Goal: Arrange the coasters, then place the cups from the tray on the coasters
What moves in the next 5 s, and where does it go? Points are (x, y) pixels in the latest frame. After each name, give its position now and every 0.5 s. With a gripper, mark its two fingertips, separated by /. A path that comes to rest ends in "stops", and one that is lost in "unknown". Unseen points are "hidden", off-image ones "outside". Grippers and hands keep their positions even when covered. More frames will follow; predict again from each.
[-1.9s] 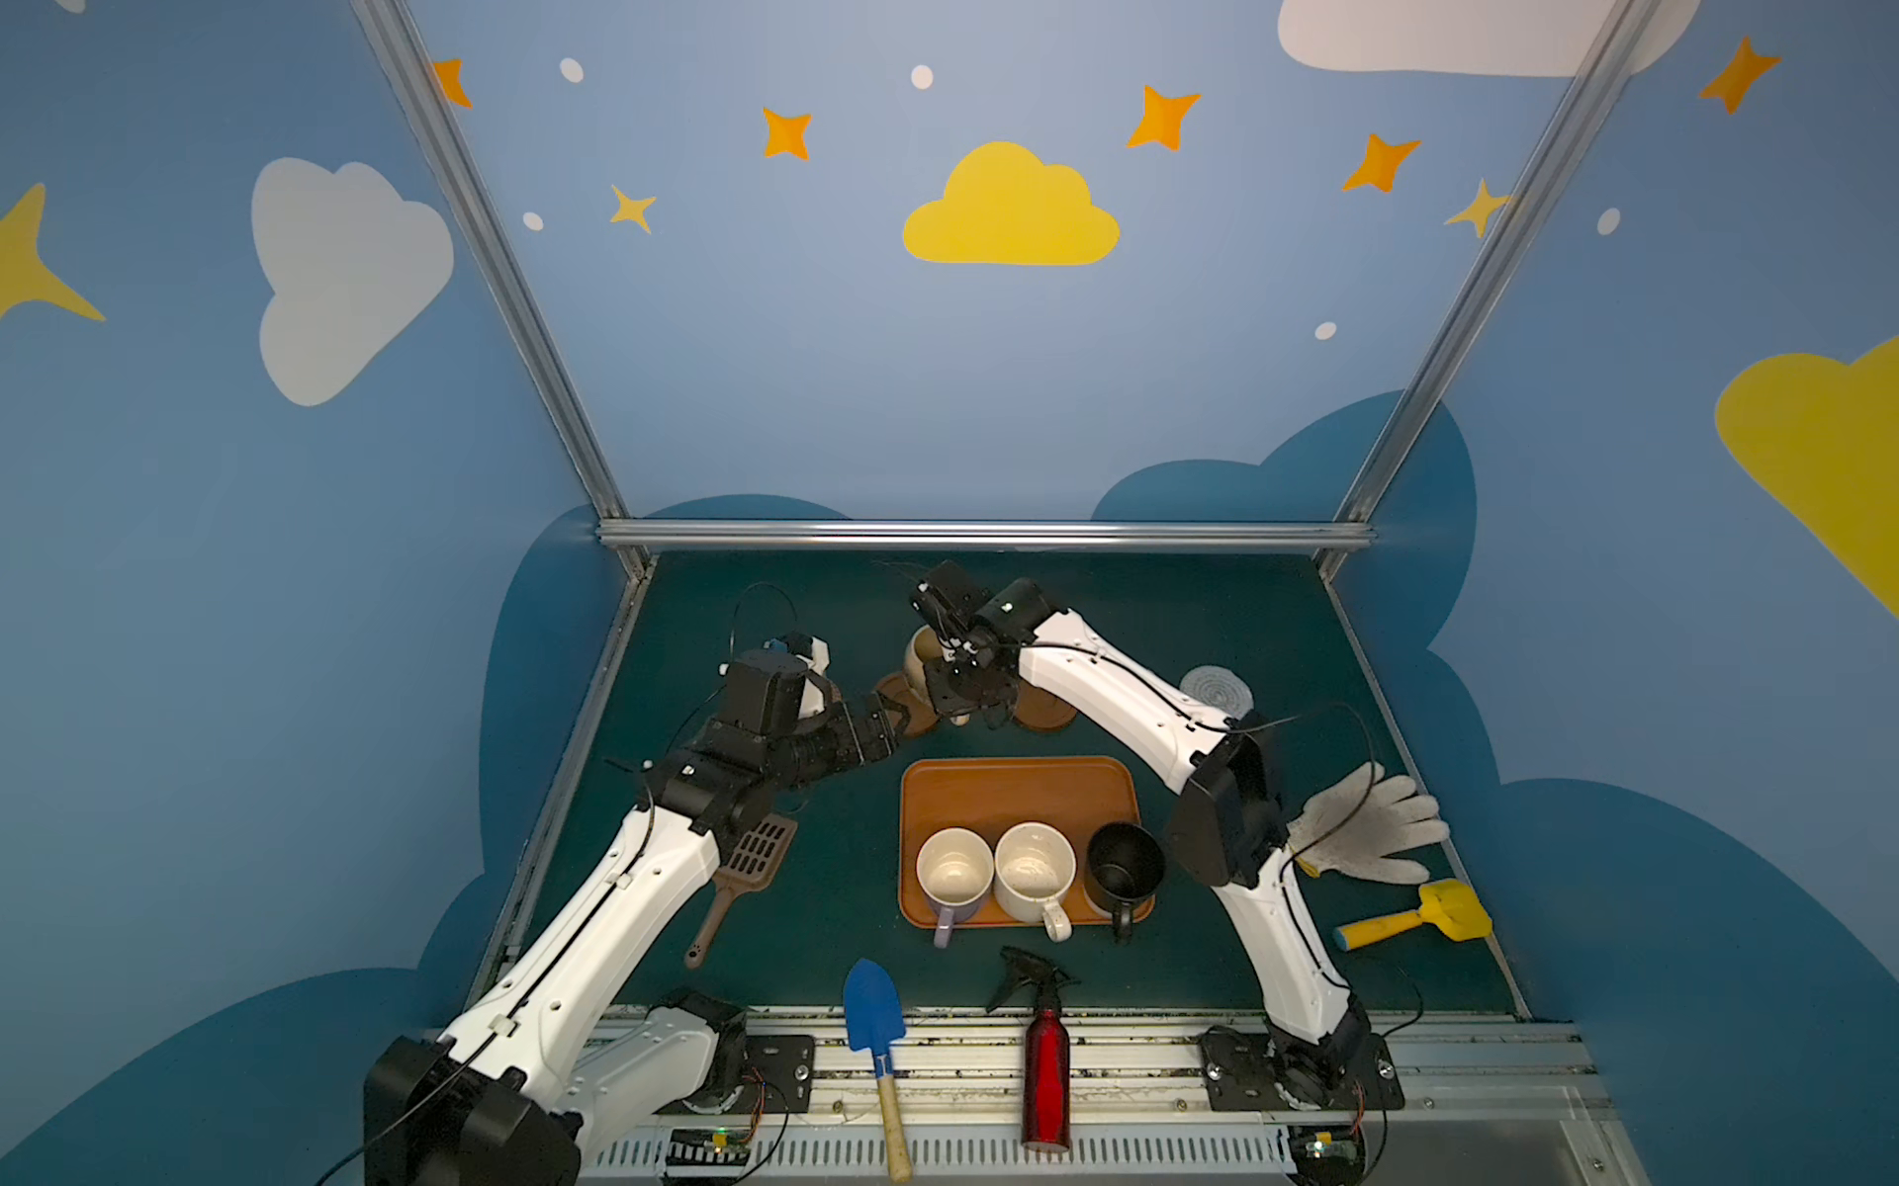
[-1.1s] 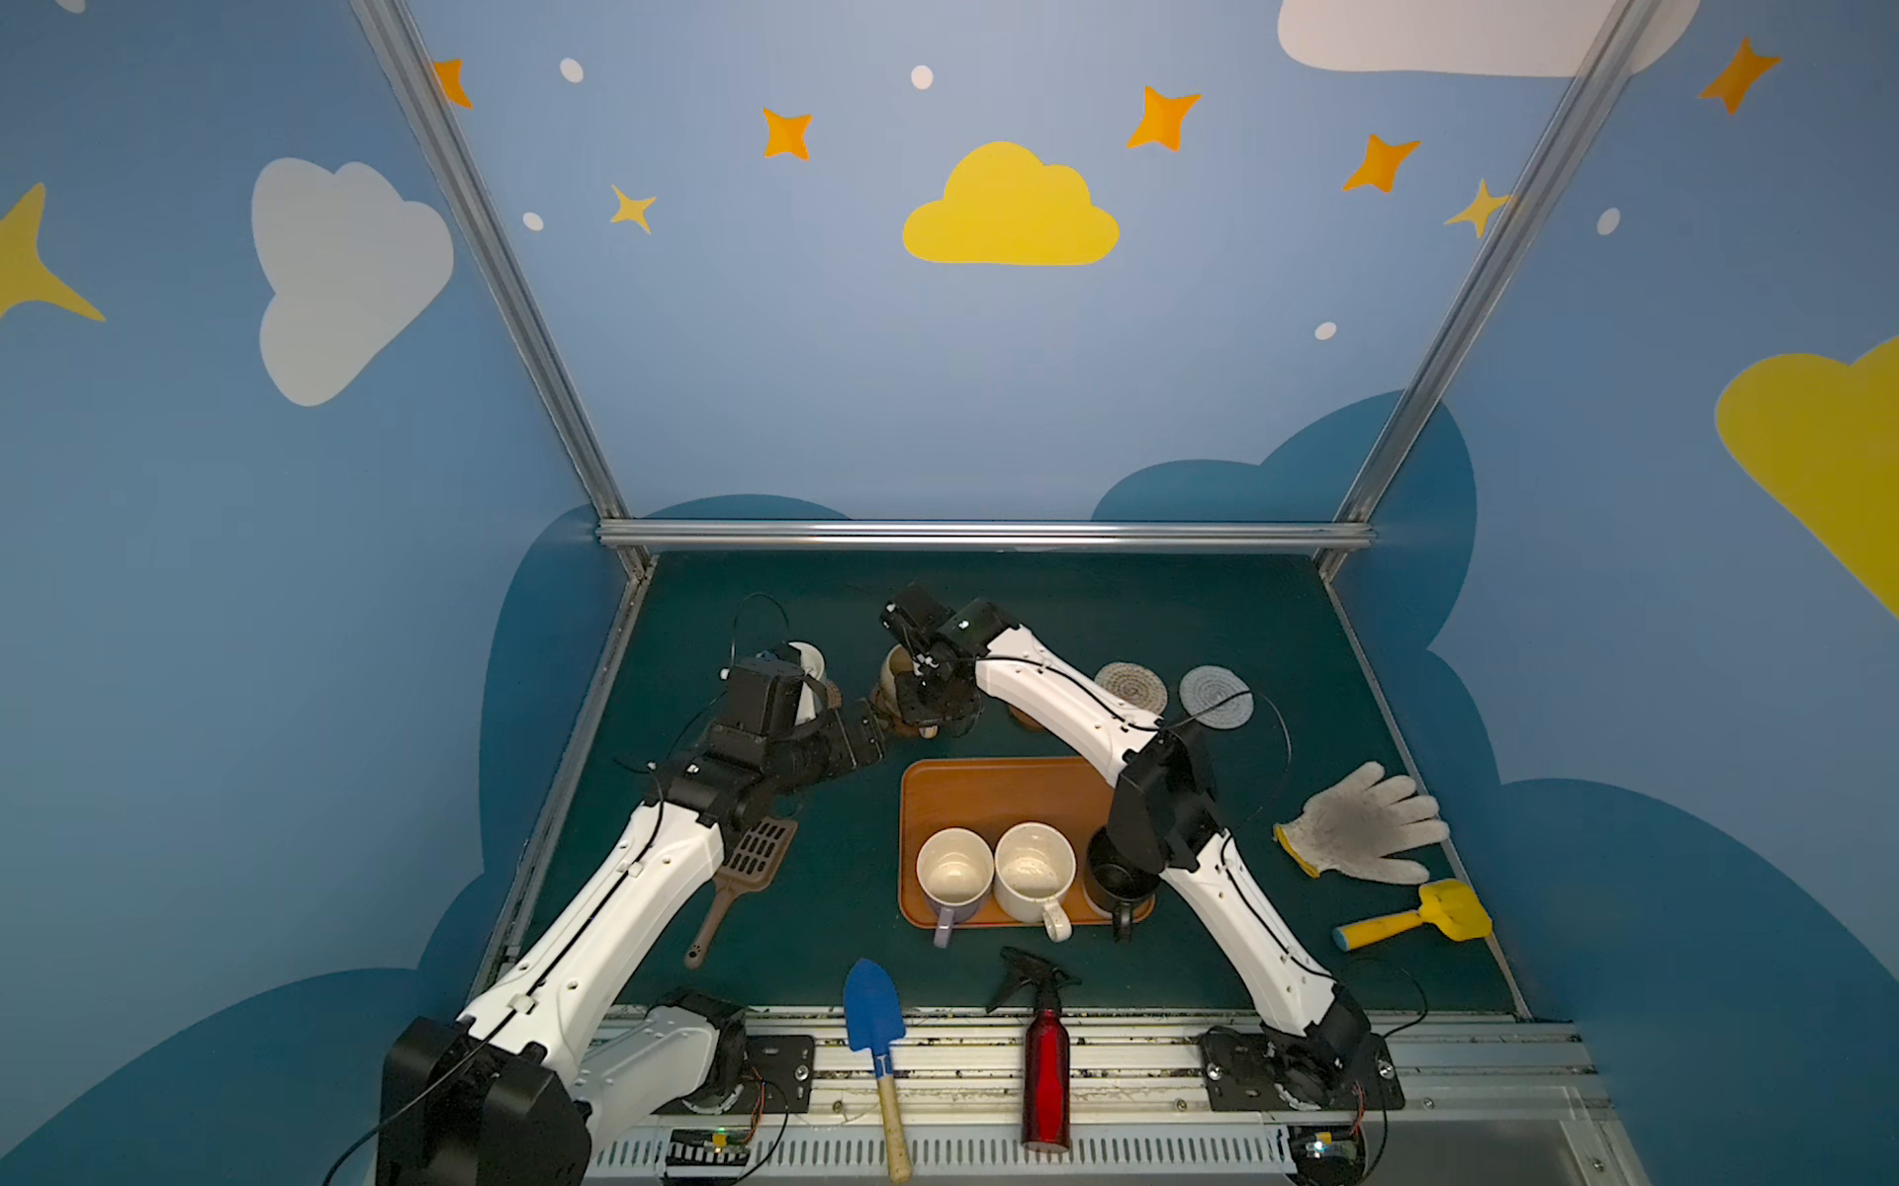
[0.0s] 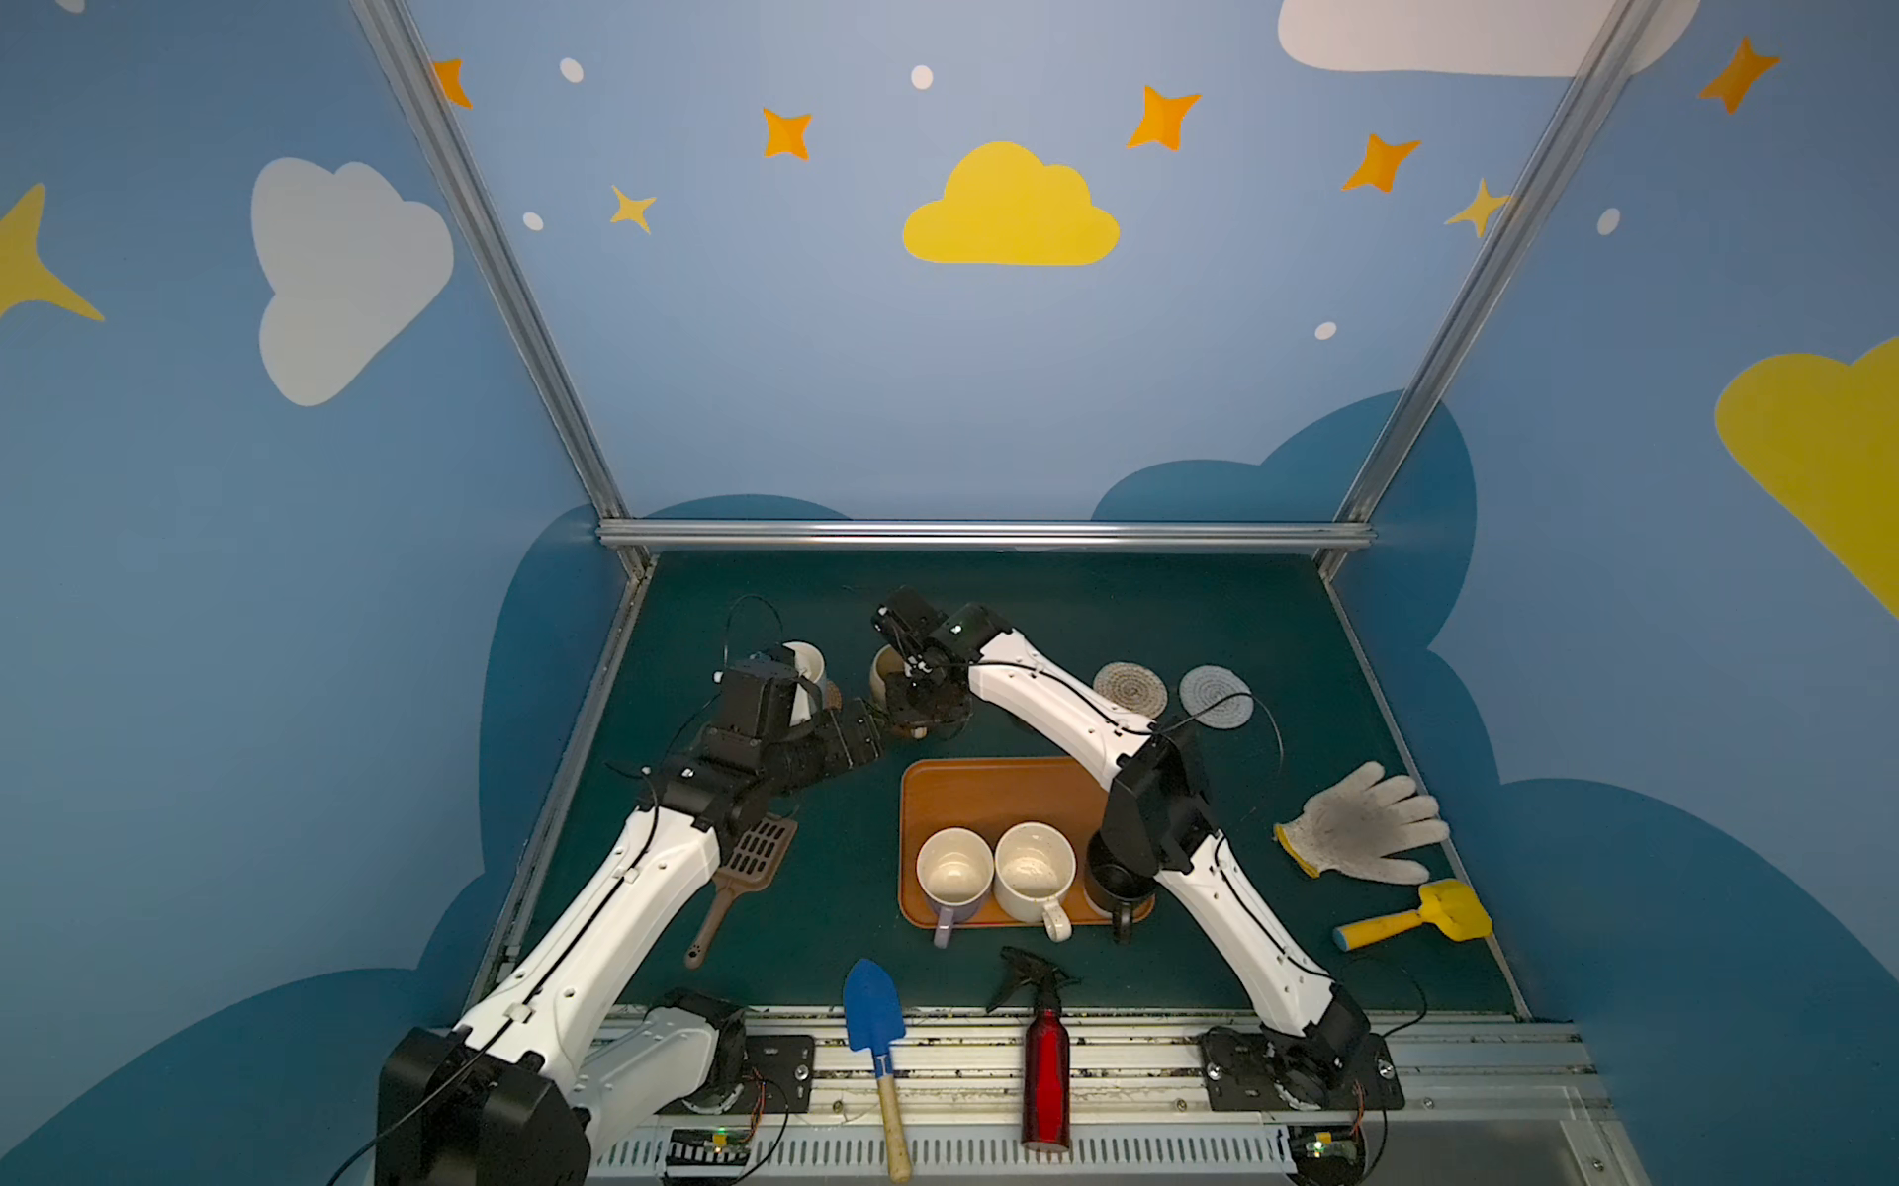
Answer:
lavender mug with white inside: (953, 875) (953, 875) (953, 875) (953, 875) (953, 875) (953, 875) (953, 875) (952, 873) (947, 861) (944, 840) (966, 764)
left gripper: (893, 732)/(884, 715) (893, 732)/(884, 715) (896, 735)/(887, 717) (921, 778)/(914, 758) (976, 887)/(976, 863) (953, 940)/(960, 918) (938, 937)/(953, 931) (938, 936)/(949, 933) (938, 926)/(949, 923) (940, 906)/(952, 903) (966, 830)/(977, 827)
right gripper: (902, 723)/(917, 723) (902, 723)/(917, 723) (902, 726)/(920, 726) (915, 718)/(935, 726) (961, 694)/(964, 715) (1050, 750)/(1059, 773) (1065, 792)/(1074, 812) (1062, 791)/(1071, 812) (1059, 789)/(1068, 810) (1062, 786)/(1071, 807) (1065, 769)/(1074, 787)

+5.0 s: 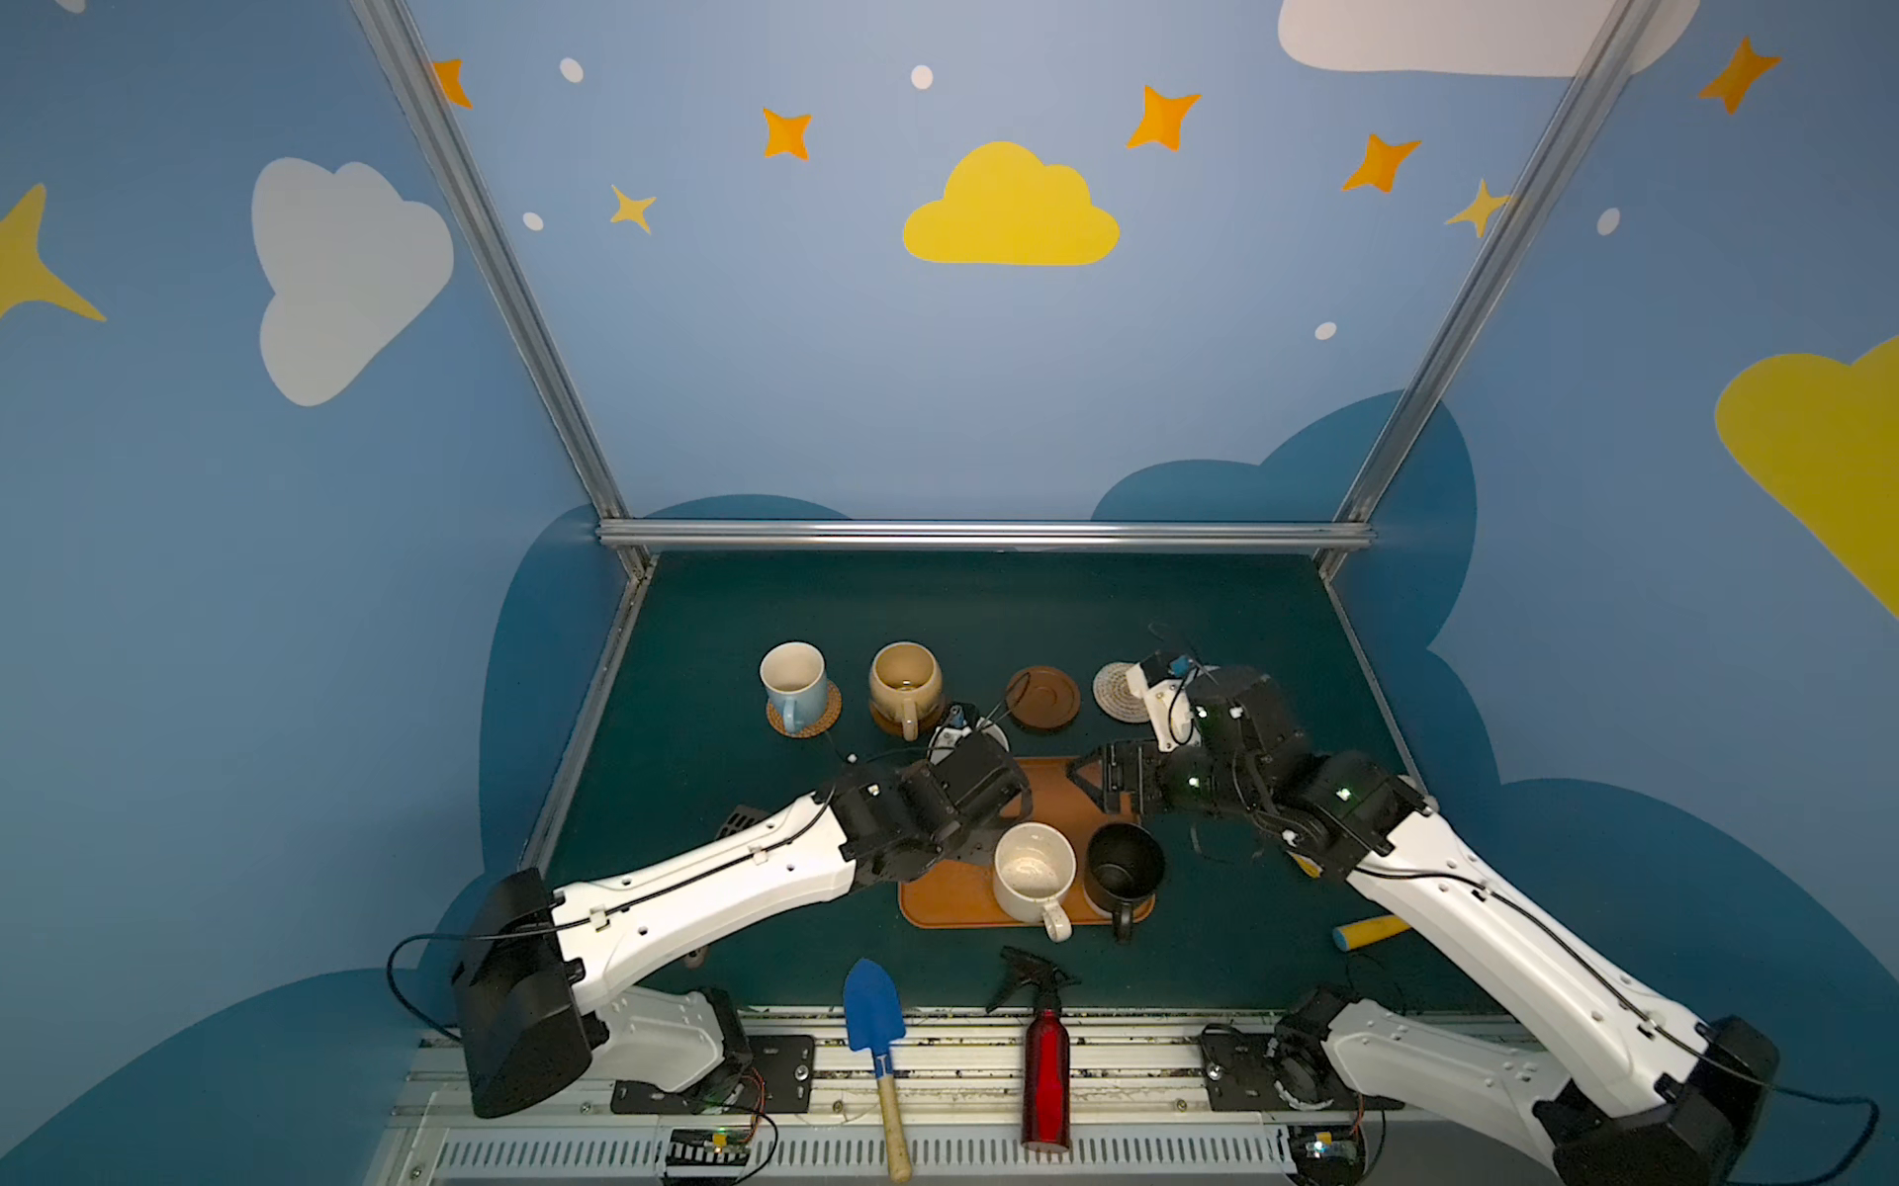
lavender mug with white inside: (967, 759) (1009, 690) (1039, 670) stops
left gripper: (967, 824)/(979, 821) (1004, 749)/(1019, 749) (1039, 715)/(1053, 715) (1044, 715)/(1059, 715) (1044, 718)/(1059, 718) (1044, 718)/(1059, 718) (1044, 718)/(1060, 718) (1044, 718)/(1065, 718) (1089, 706)/(1101, 679) (1039, 712)/(1039, 694) (988, 761)/(988, 746)
right gripper: (1065, 768)/(1074, 786) (1099, 728)/(1105, 746) (1122, 694)/(1128, 709) (1136, 688)/(1142, 703) (1142, 688)/(1145, 703) (1137, 696)/(1143, 711) (1137, 697)/(1143, 712) (1139, 703)/(1145, 718) (1125, 726)/(1130, 744) (1086, 842)/(1095, 863) (1047, 917)/(1063, 937)

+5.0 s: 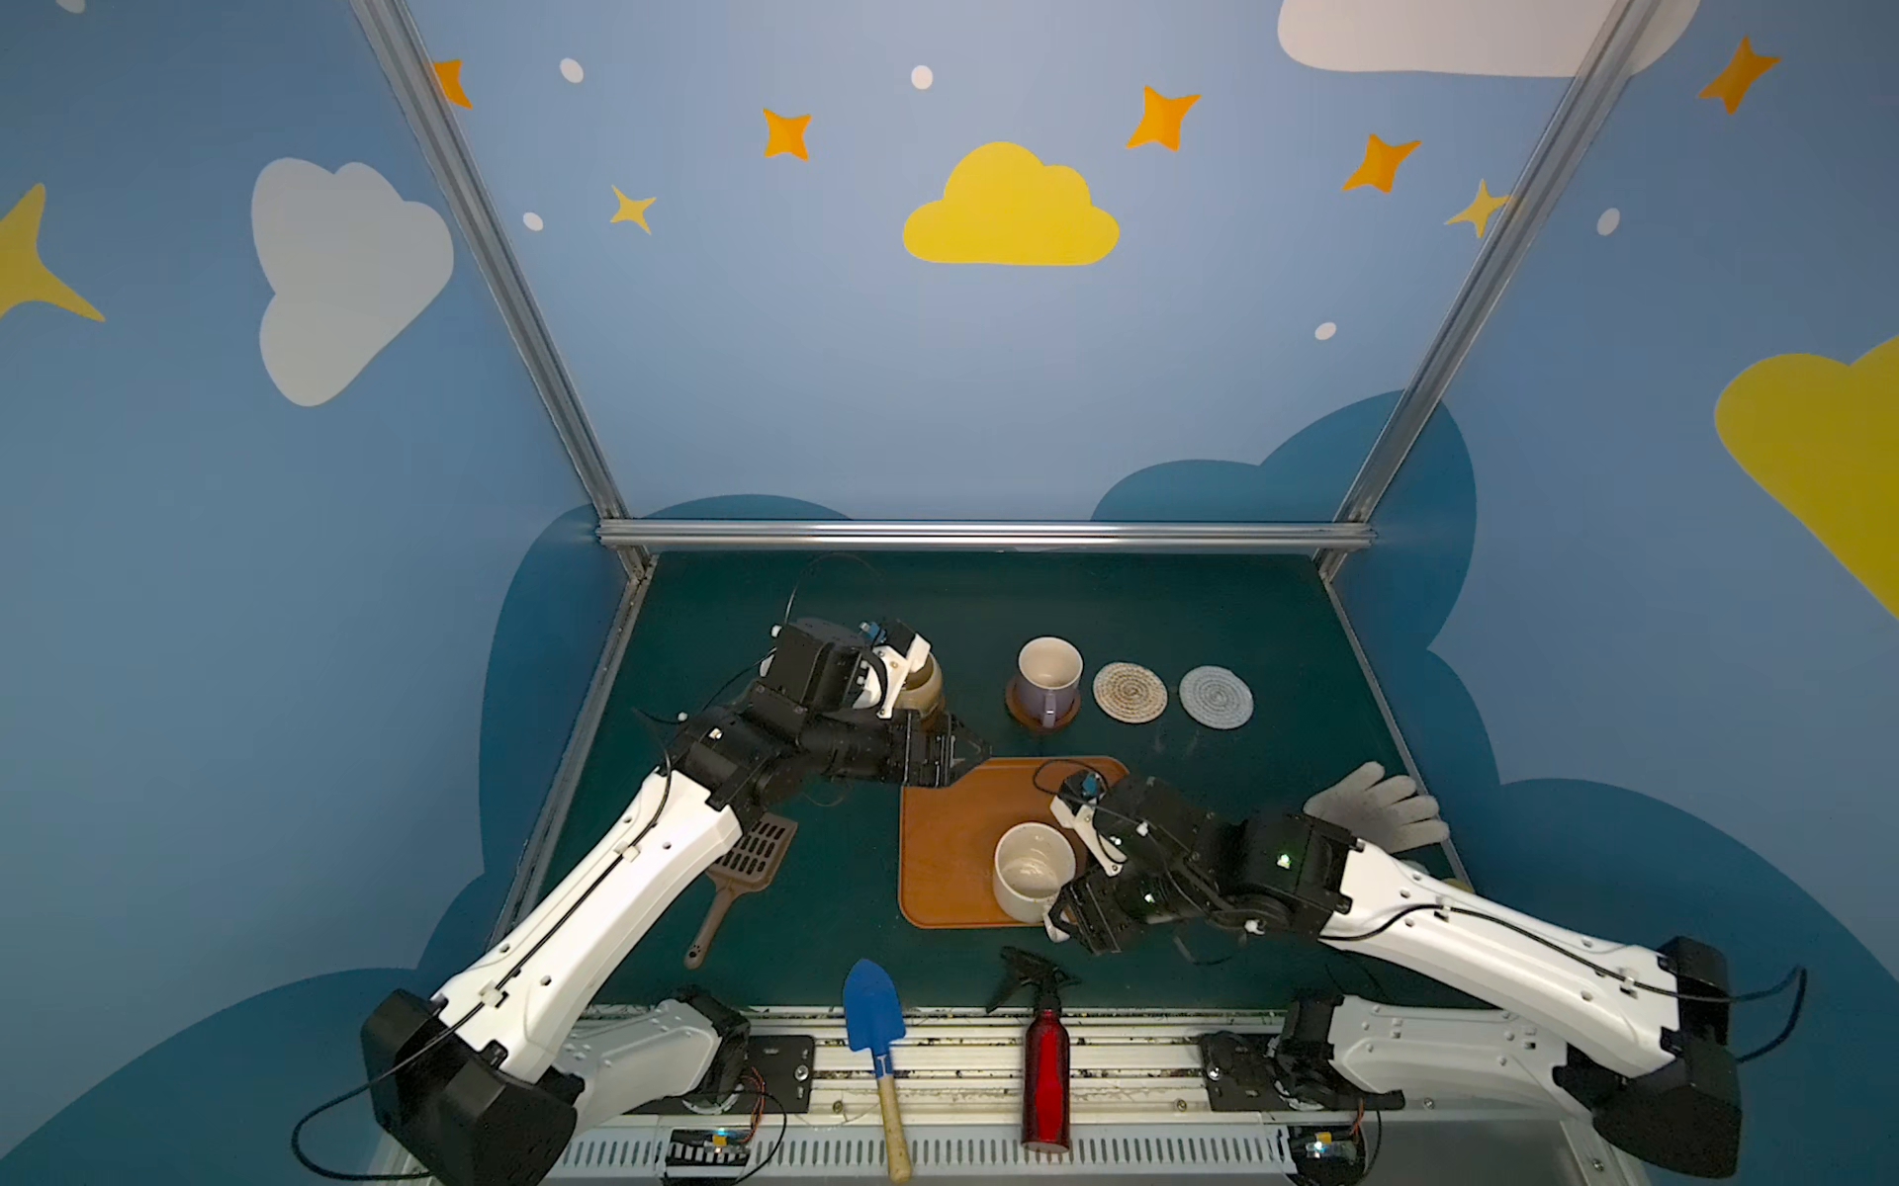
white mug: (1032, 872) (1032, 872) (1032, 872) (1032, 872) (1024, 866) (1021, 860) (1020, 801) (1065, 738) (1129, 691) (1156, 666) (1152, 656)
left gripper: (988, 759)/(988, 744) (988, 785)/(988, 772) (966, 797)/(966, 785) (959, 809)/(959, 797) (961, 809)/(961, 798) (964, 809)/(964, 798) (976, 795)/(976, 783) (1020, 769)/(1020, 757) (1085, 712)/(1085, 701) (1122, 686)/(1122, 675) (1122, 668)/(1122, 656)
right gripper: (1047, 916)/(1062, 937) (1047, 926)/(1067, 932) (1047, 928)/(1065, 928) (1045, 928)/(1060, 925) (1036, 925)/(1048, 922) (1032, 919)/(1044, 916) (1036, 862)/(1047, 856) (1082, 794)/(1094, 788) (1141, 742)/(1153, 739) (1156, 713)/(1168, 710) (1152, 698)/(1164, 695)

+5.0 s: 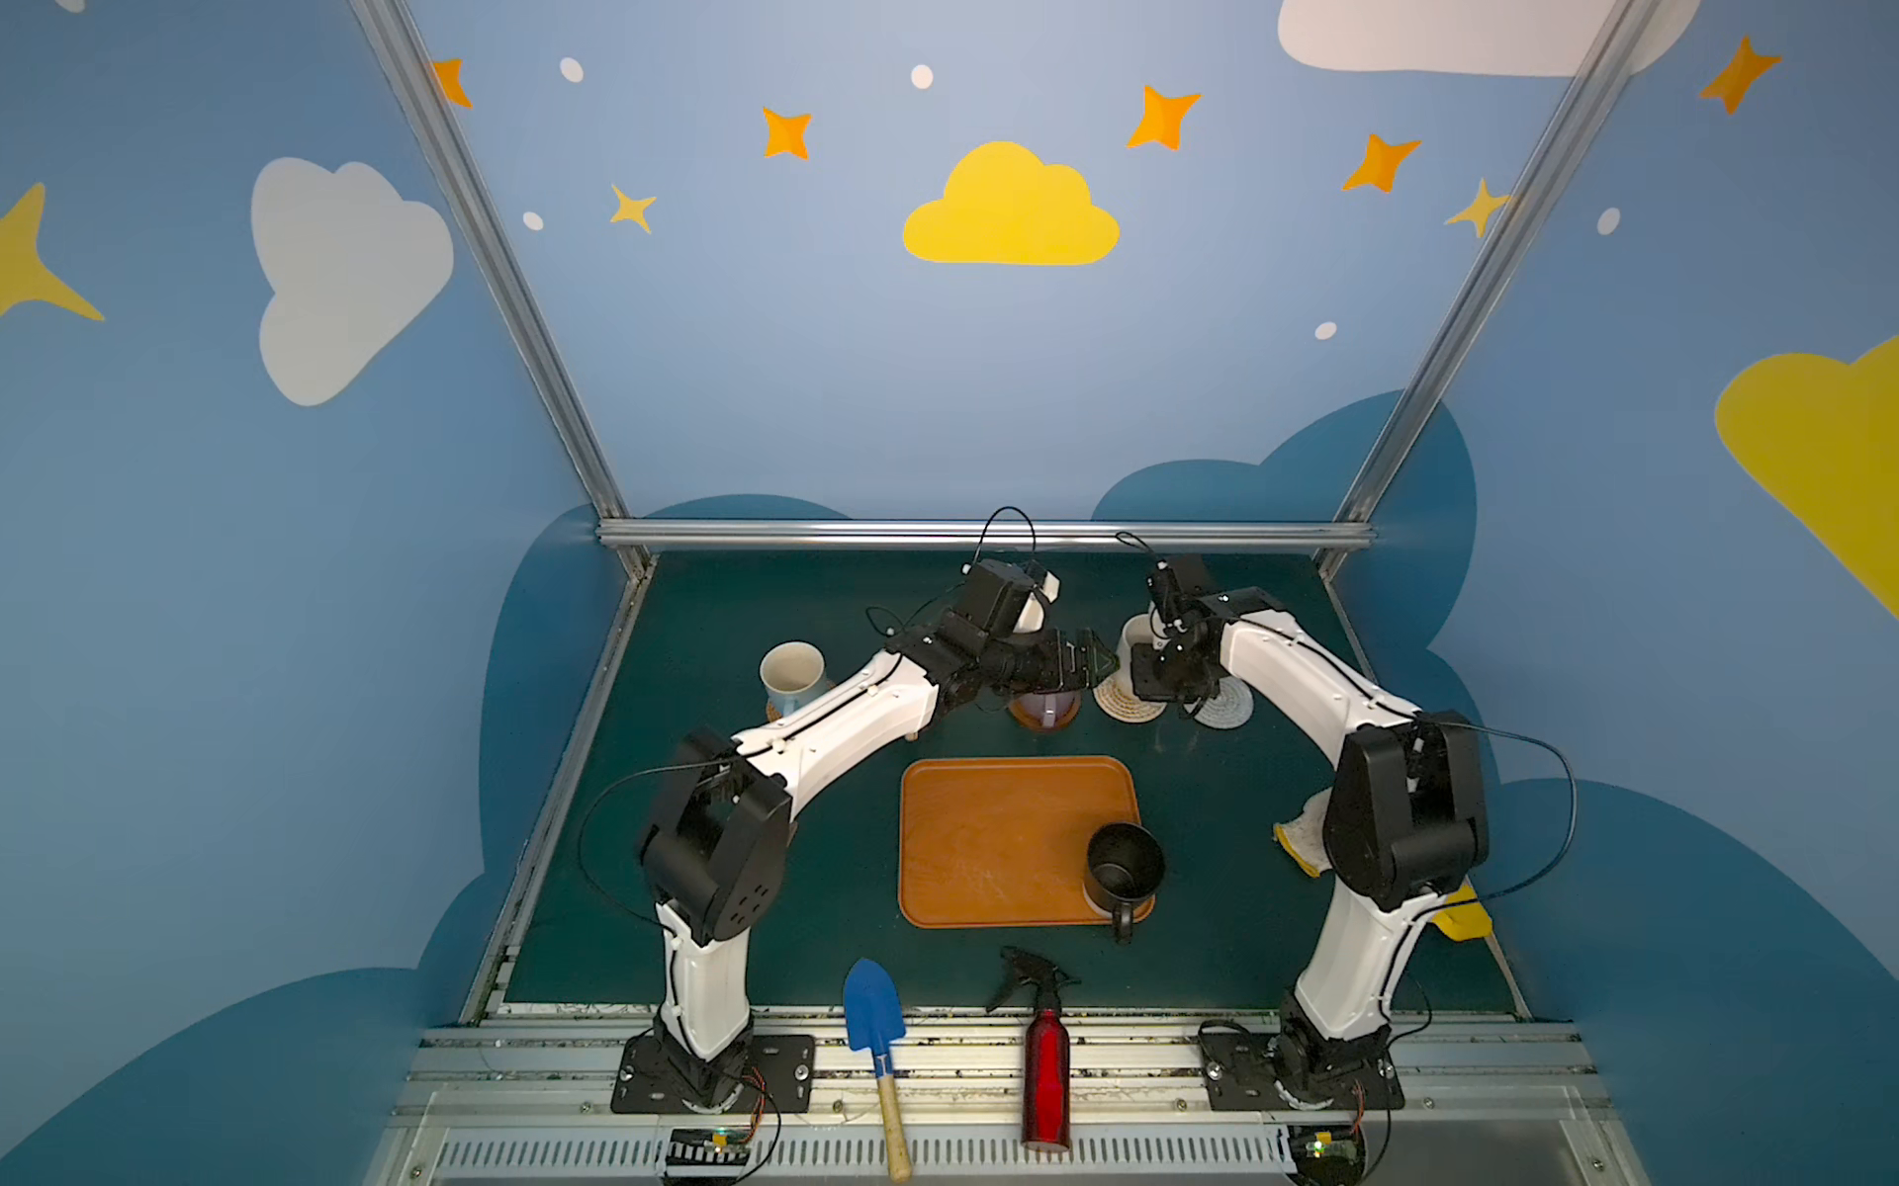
left gripper: (1122, 667)/(1122, 655) (1123, 667)/(1123, 655) (1124, 667)/(1124, 655) (1125, 668)/(1125, 657) (1121, 678)/(1121, 666) (1106, 697)/(1106, 685) (1095, 756)/(1093, 745) (1077, 806)/(1077, 794) stops
right gripper: (1151, 697)/(1163, 694) (1148, 700)/(1160, 697) (1145, 703)/(1157, 700) (1141, 706)/(1155, 704) (1135, 707)/(1153, 711) (1129, 702)/(1136, 718) (1116, 794)/(1121, 817) (1107, 902)/(1128, 916) (1114, 923)/(1133, 925) stops

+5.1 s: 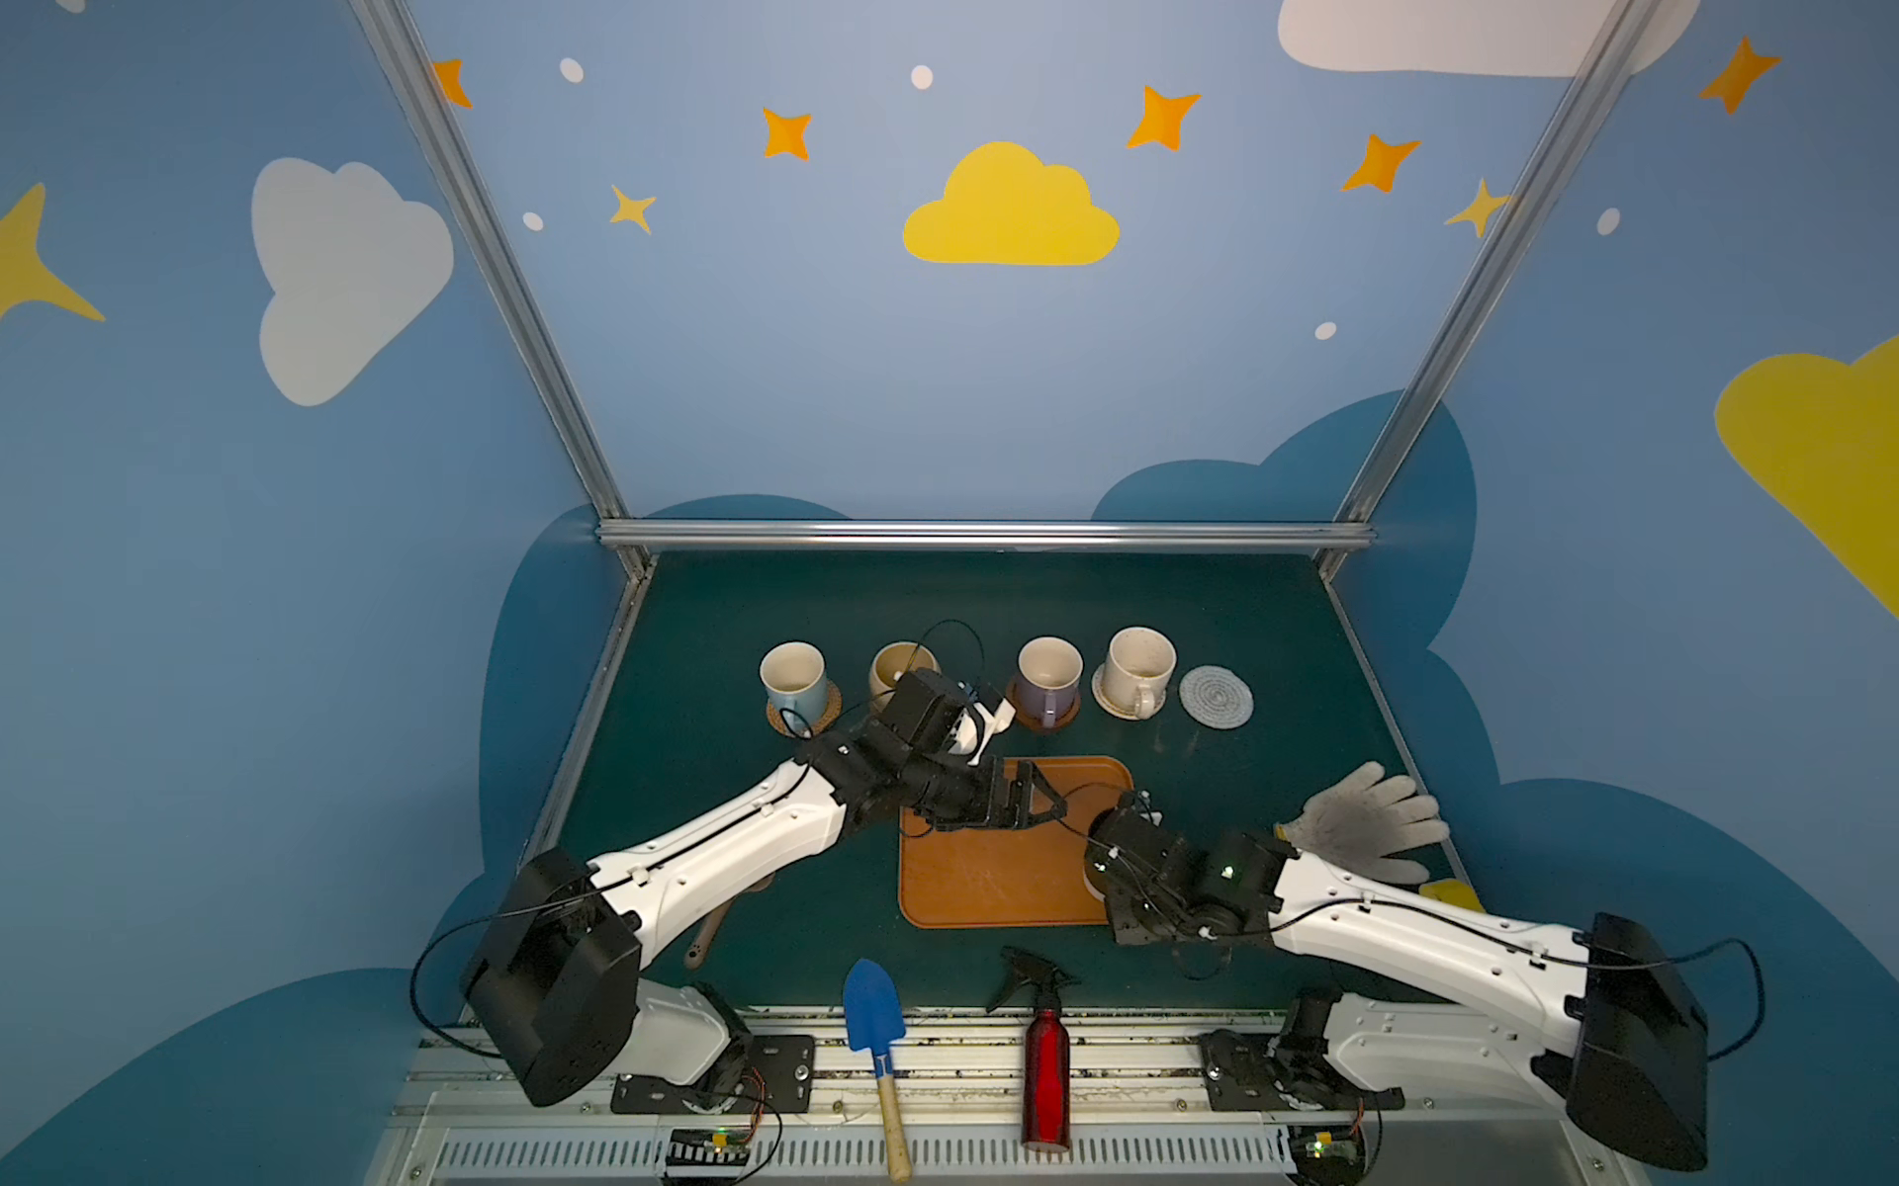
black mug: (1122, 857) (1126, 848) (1130, 806) (1149, 742) (1196, 672) (1227, 657) (1250, 648) (1240, 658) stops
left gripper: (1068, 812)/(1068, 801) (1071, 810)/(1071, 798) (1078, 794)/(1078, 782) (1102, 741)/(1102, 729) (1154, 697)/(1154, 682) (1180, 690)/(1180, 678) (1199, 695)/(1199, 683) stops
right gripper: (1119, 919)/(1130, 919) (1123, 912)/(1135, 912) (1131, 871)/(1143, 871) (1157, 809)/(1169, 806) (1202, 732)/(1214, 729) (1230, 703)/(1242, 700) (1249, 692)/(1261, 689) (1246, 697)/(1258, 694) stops

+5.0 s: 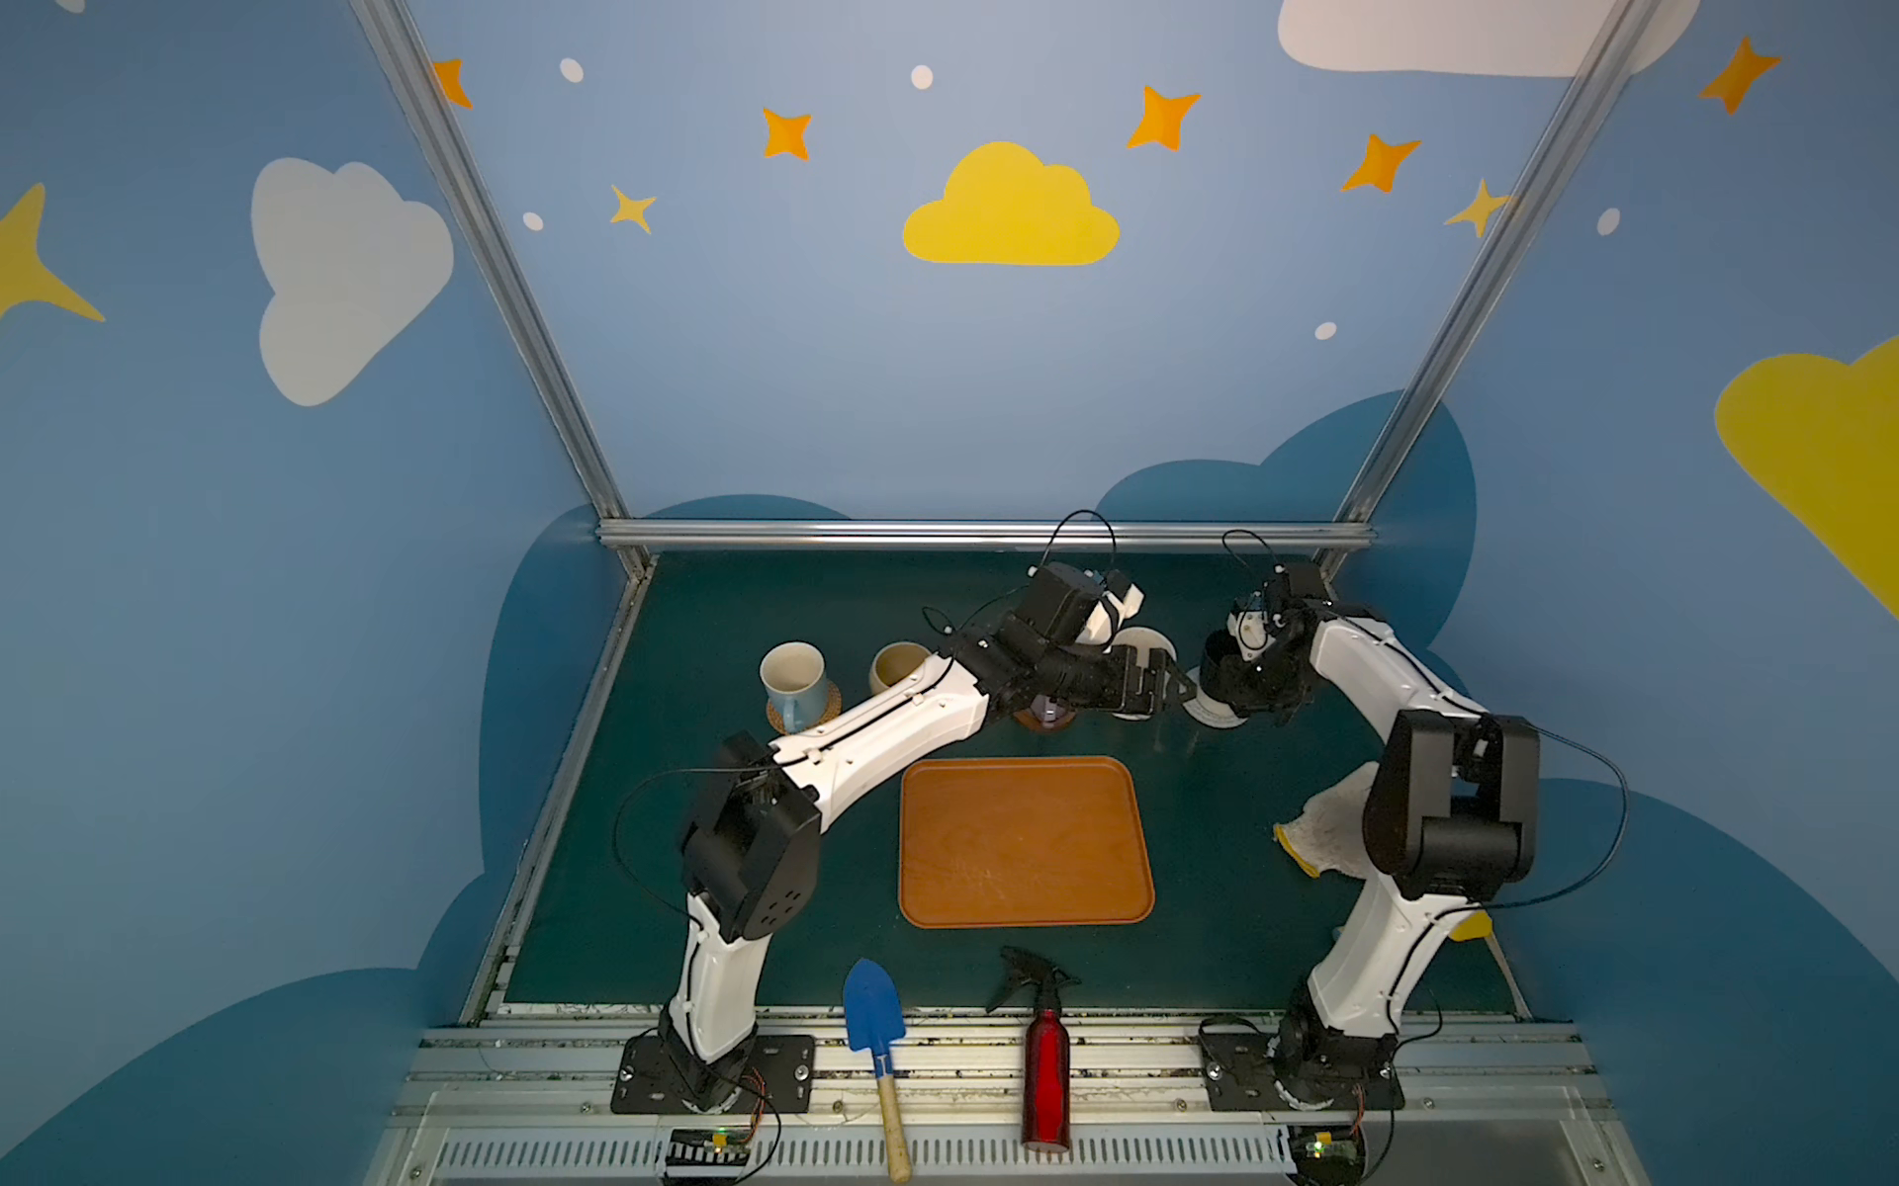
left gripper: (1199, 697)/(1199, 685) (1196, 700)/(1196, 688) (1196, 700)/(1196, 688) (1193, 697)/(1193, 685) (1172, 691)/(1172, 679) (1073, 725)/(1068, 701) (937, 785)/(931, 753) (860, 795)/(858, 759) (827, 784)/(821, 752) (823, 772)/(814, 742) (813, 753)/(807, 720)
right gripper: (1240, 706)/(1252, 703) (1237, 709)/(1249, 706) (1234, 708)/(1253, 709) (1231, 706)/(1258, 712) (1220, 643)/(1225, 667) (1215, 685)/(1221, 712) (1209, 739)/(1212, 773) (1208, 762)/(1208, 798) (1206, 746)/(1205, 781) (1219, 728)/(1216, 761) (1205, 723)/(1202, 756)

